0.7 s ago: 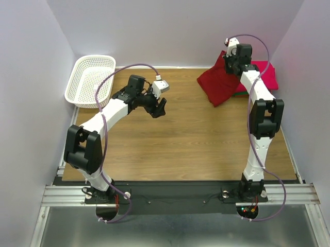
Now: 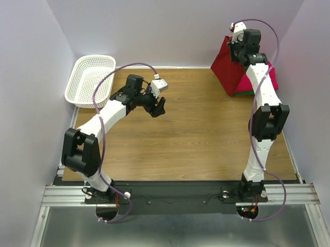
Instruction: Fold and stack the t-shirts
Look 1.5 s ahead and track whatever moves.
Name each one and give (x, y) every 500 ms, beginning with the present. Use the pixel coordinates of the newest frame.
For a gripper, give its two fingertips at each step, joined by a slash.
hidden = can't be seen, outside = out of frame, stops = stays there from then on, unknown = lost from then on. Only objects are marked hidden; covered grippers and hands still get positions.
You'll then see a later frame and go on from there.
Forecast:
dark red folded t-shirt: (229, 66) (236, 63) (251, 69) (256, 76)
left gripper: (163, 98)/(156, 93) (164, 98)/(156, 93) (160, 95)/(152, 91) (153, 91)/(144, 87)
right gripper: (229, 43)/(231, 45) (241, 38)/(243, 39) (260, 47)/(265, 49) (266, 64)/(275, 65)

